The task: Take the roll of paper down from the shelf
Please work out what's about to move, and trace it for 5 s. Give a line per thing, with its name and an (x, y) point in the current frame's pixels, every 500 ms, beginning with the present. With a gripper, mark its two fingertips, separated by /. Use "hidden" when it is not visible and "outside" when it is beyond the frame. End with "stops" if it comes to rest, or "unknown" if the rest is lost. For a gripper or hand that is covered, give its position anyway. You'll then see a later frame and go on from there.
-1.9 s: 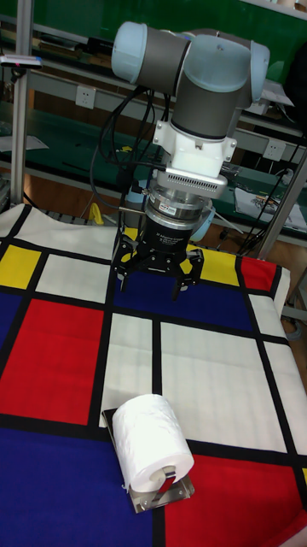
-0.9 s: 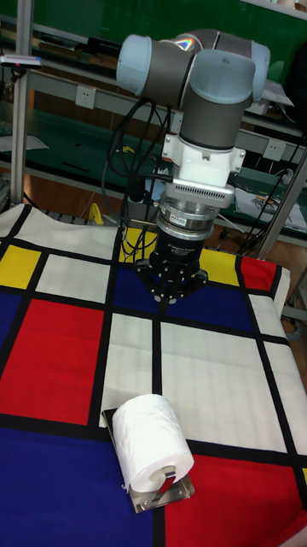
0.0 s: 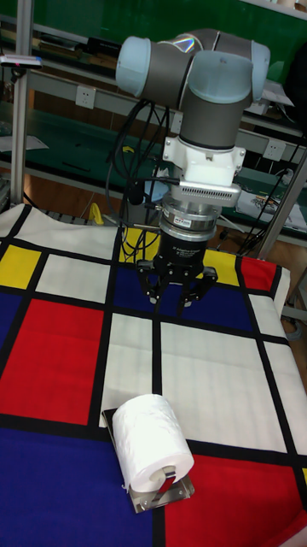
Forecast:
black two-finger gripper: (156, 313)/(179, 316) (162, 313)/(184, 314) (163, 313)/(186, 313) (162, 312)/(187, 312) (158, 313)/(185, 312) (151, 323)/(179, 321) (145, 337)/(177, 335) (143, 353)/(178, 349) (141, 368)/(180, 364) (141, 377)/(181, 373) (140, 390)/(182, 385)

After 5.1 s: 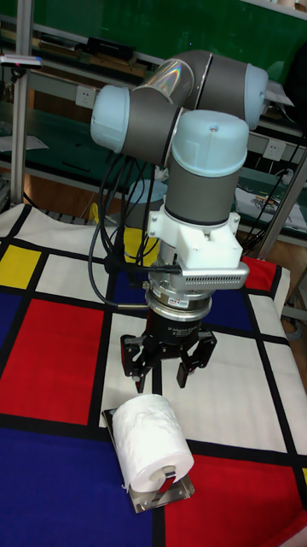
black two-finger gripper: (140, 392)/(182, 387) (138, 400)/(186, 392) (136, 408)/(191, 397) (133, 409)/(190, 398) (127, 411)/(184, 401) (121, 415)/(177, 405) (121, 420)/(178, 410) (124, 427)/(181, 416) (127, 433)/(185, 422) (128, 438)/(185, 426) (127, 439)/(184, 428)

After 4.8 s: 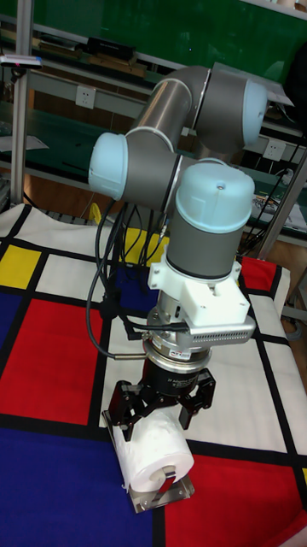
white toilet paper roll: (153, 443) (153, 443) (153, 443) (153, 443) (153, 443) (153, 443) (153, 443) (153, 443) (152, 443) (152, 444) (151, 436)
black two-finger gripper: (128, 440)/(185, 429) (126, 438)/(183, 427) (124, 436)/(180, 425) (121, 434)/(176, 423) (123, 435)/(178, 424) (127, 437)/(182, 426) (128, 439)/(183, 428) (130, 440)/(181, 430) (132, 440)/(177, 430) (134, 439)/(174, 431) (134, 432)/(173, 424)

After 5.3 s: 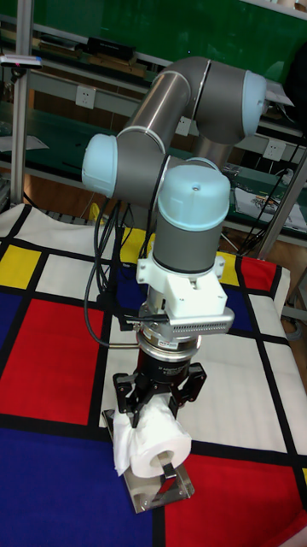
white toilet paper roll: (151, 432) (147, 422) (143, 412) (139, 401) (134, 390) (130, 379) (128, 371) (128, 367) (129, 369) stops
black two-finger gripper: (134, 427)/(173, 419) (130, 418)/(168, 410) (126, 408)/(163, 401) (122, 397)/(158, 391) (117, 386)/(153, 381) (113, 374)/(148, 370) (111, 366)/(146, 363) (110, 361)/(147, 359) (107, 362)/(151, 360) (103, 362)/(154, 361) (104, 359)/(147, 358)

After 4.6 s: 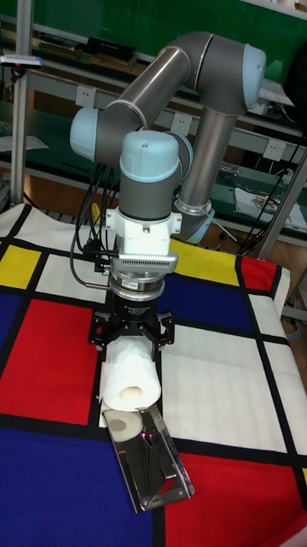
white toilet paper roll: (130, 372) (129, 371) (129, 371) (123, 371) stops
black two-finger gripper: (103, 362)/(154, 361) (105, 358)/(146, 358) (106, 354)/(137, 355) (117, 356)/(121, 356) (118, 352)/(122, 353) (120, 349)/(123, 349) (123, 346)/(127, 346) (129, 344)/(135, 344) (132, 343)/(141, 343) (122, 344)/(144, 342) (113, 344)/(148, 341)

